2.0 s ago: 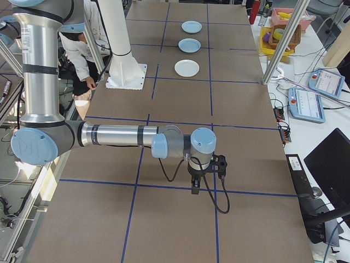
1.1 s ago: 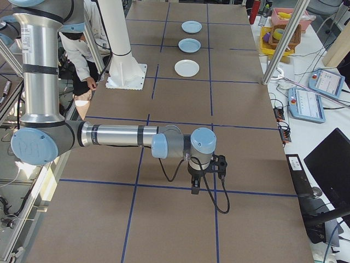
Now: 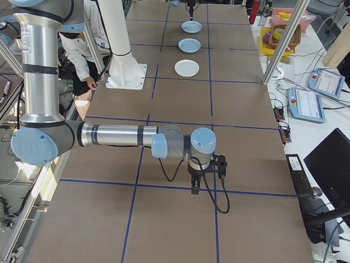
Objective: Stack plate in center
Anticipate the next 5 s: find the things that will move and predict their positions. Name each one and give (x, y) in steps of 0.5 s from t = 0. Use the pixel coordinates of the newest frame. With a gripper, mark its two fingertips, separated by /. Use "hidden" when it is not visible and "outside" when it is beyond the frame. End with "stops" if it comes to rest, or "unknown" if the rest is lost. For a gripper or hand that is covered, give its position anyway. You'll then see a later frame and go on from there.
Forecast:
light blue plate: (191, 27) (191, 27) (192, 27) (194, 27) (195, 26) (194, 32) (192, 40) (191, 43) stops
left gripper (far arm): (191, 21)/(191, 19) (191, 22)/(191, 20) (191, 23)/(191, 21) (192, 22)/(192, 21) (193, 22)/(193, 21) (192, 27)/(192, 26) (190, 34)/(190, 33) (191, 38)/(192, 38) (193, 40)/(195, 41) (191, 45)/(195, 47) (187, 53)/(191, 54)

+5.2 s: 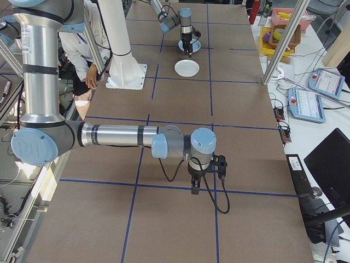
white plate: (187, 68) (187, 68) (187, 66) (187, 62) (187, 58) (187, 53) (188, 48) (188, 43) stops
left gripper (far arm): (186, 55)/(190, 57) (184, 59)/(186, 60) (182, 59)/(183, 61) (183, 56)/(184, 57) (184, 52)/(184, 53) (184, 47)/(185, 48) (186, 42)/(186, 43) (187, 37)/(187, 38) (188, 33)/(190, 35) (190, 31)/(192, 32) outside

